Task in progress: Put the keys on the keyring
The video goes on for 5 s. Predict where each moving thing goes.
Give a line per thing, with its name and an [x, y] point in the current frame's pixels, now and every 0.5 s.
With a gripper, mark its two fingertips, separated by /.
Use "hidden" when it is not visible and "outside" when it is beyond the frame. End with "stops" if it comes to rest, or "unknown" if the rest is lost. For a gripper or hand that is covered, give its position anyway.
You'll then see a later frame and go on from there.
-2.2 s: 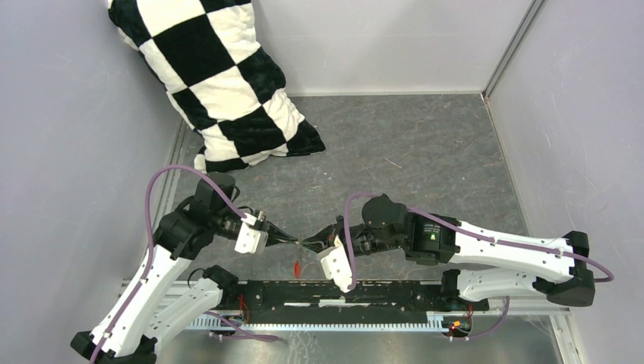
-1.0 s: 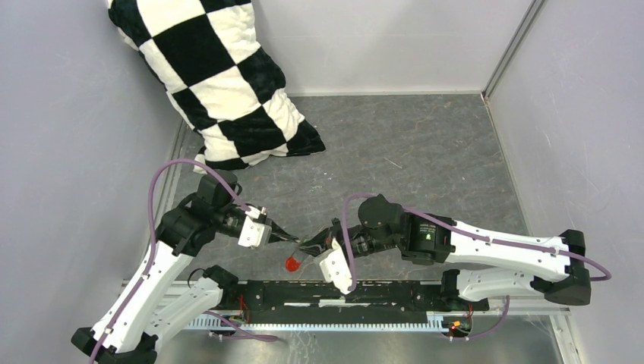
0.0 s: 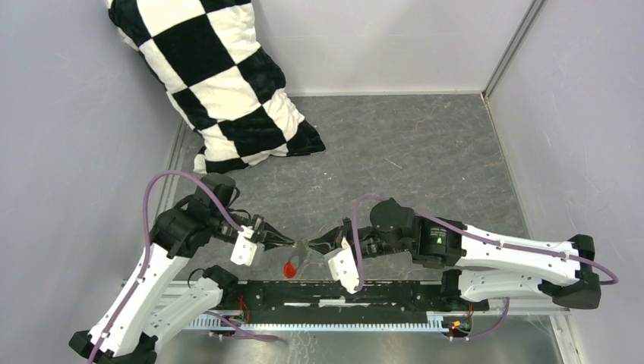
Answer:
keyring with red grip: [296, 259] [299, 245] [300, 235] [301, 244] [306, 244] [304, 242] [299, 240] [300, 245] [301, 250] [304, 248] [305, 244]
key with green tag: [313, 243] [313, 236] [313, 231] [311, 231] [313, 224] [312, 222] [309, 222] [311, 223] [311, 224] [312, 234] [314, 228]
robot's left gripper: [294, 243]/[294, 243] [296, 232]/[296, 232] [298, 221]/[298, 221] [300, 223]/[300, 223] [303, 226]/[303, 226] stops
robot's right gripper: [309, 244]/[309, 244] [307, 242]/[307, 242] [308, 228]/[308, 228] [307, 222]/[307, 222] [309, 221]/[309, 221] [310, 222]/[310, 222] [307, 229]/[307, 229] [306, 232]/[306, 232] [305, 232]/[305, 232] [308, 226]/[308, 226] [308, 226]/[308, 226]

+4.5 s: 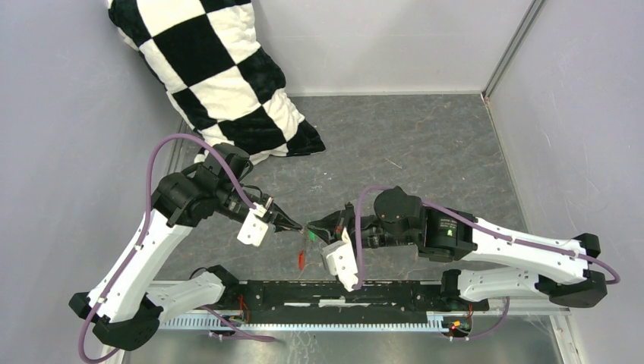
robot's right gripper: [308, 226]/[308, 226] [308, 226]/[308, 226] [307, 229]/[307, 229] [305, 231]/[305, 231] [302, 230]/[302, 230] [302, 231]/[302, 231] [305, 236]/[305, 236] [305, 237]/[305, 237] [304, 238]/[304, 238] [302, 238]/[302, 238] [298, 237]/[298, 237]

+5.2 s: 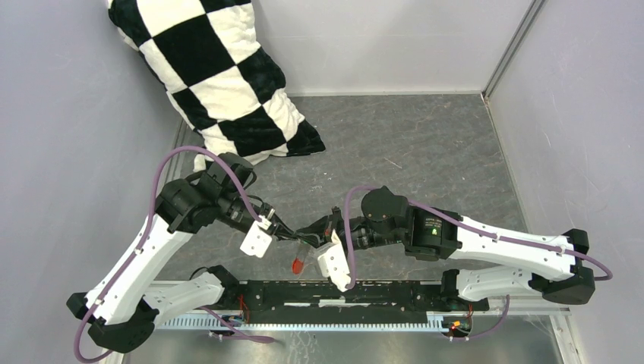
keyring with red grip: [301, 256] [303, 257] [305, 257] [306, 254] [307, 253] [306, 249] [309, 248] [313, 248] [312, 246] [307, 244] [306, 247]
robot's left gripper: [298, 239]/[298, 239] [298, 238]/[298, 238] [302, 241]/[302, 241] [302, 242]/[302, 242] [303, 241]/[303, 241] [304, 234]/[304, 234] [305, 232]/[305, 232] [304, 224]/[303, 234] [305, 224]/[305, 231] [304, 221]/[305, 234] [306, 226]/[306, 235]
robot's right gripper: [296, 234]/[296, 234] [299, 231]/[299, 231] [335, 234]/[335, 234] [344, 245]/[346, 236] [311, 223]/[313, 205] [309, 236]/[309, 224] [306, 232]/[306, 229] [310, 226]/[310, 226] [308, 225]/[308, 225] [307, 227]/[307, 227] [304, 229]/[304, 229]

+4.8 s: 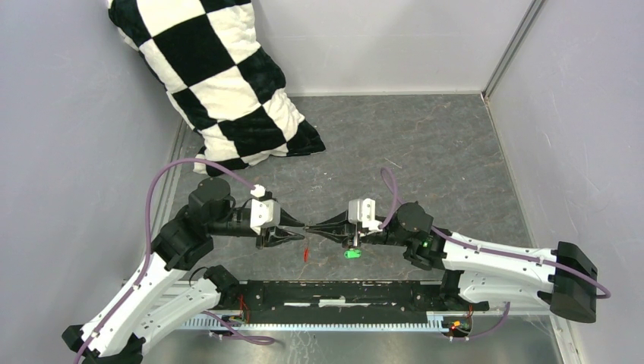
keyring with red grip: [307, 244] [306, 249] [305, 251] [306, 254] [306, 255] [305, 255] [306, 255] [307, 255] [306, 256] [304, 257] [303, 260]
key with green tag: [352, 252] [352, 252] [352, 252] [352, 252] [352, 252] [352, 252] [352, 252] [351, 252] [351, 252] hidden [328, 214]
robot's left gripper: [305, 225]/[305, 235] [306, 230]/[306, 233] [305, 232]/[305, 234] [304, 235]/[304, 235] [303, 240]/[303, 240] stops
robot's right gripper: [306, 227]/[306, 227] [304, 230]/[304, 230] [303, 231]/[303, 231] [305, 238]/[306, 223] [337, 242]/[344, 222] [358, 255]/[366, 242] [352, 253]/[359, 240] [355, 255]/[360, 245] [355, 254]/[359, 246] [356, 247]/[356, 247] [333, 209]/[333, 209]

